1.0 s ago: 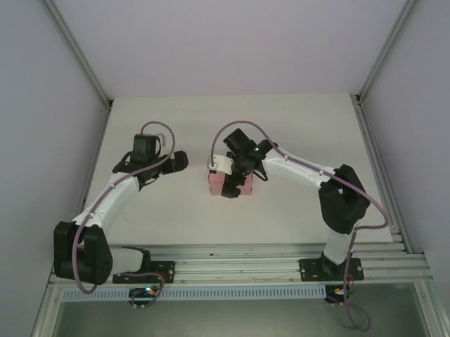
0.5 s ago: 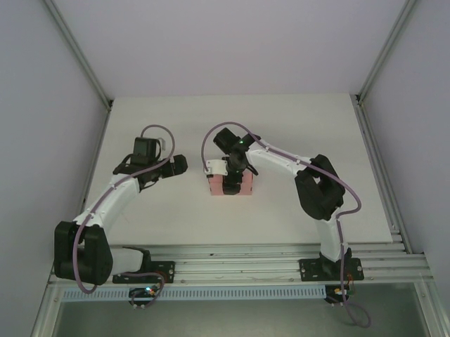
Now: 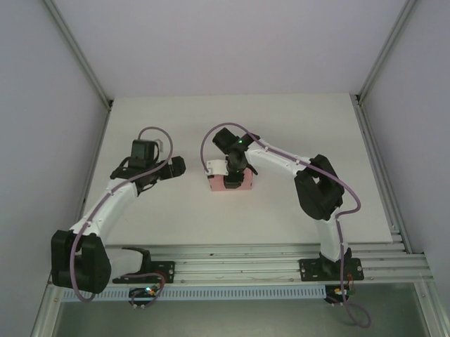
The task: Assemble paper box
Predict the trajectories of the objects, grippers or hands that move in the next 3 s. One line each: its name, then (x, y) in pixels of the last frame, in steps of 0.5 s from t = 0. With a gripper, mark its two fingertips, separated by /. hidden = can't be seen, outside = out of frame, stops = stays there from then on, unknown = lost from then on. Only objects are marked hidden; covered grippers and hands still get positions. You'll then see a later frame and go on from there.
robot's left gripper: (156, 168)/(179, 162) (153, 170)/(177, 164) (153, 171)/(176, 164) (152, 170)/(175, 164) (130, 160)/(155, 156) (126, 168)/(150, 163) (126, 163)/(151, 158)
robot's right gripper: (227, 183)/(227, 174) (230, 165)/(230, 156) (229, 175)/(228, 155) (228, 177)/(233, 151) (295, 145)/(322, 140) (300, 159)/(324, 158) (298, 153)/(321, 151)

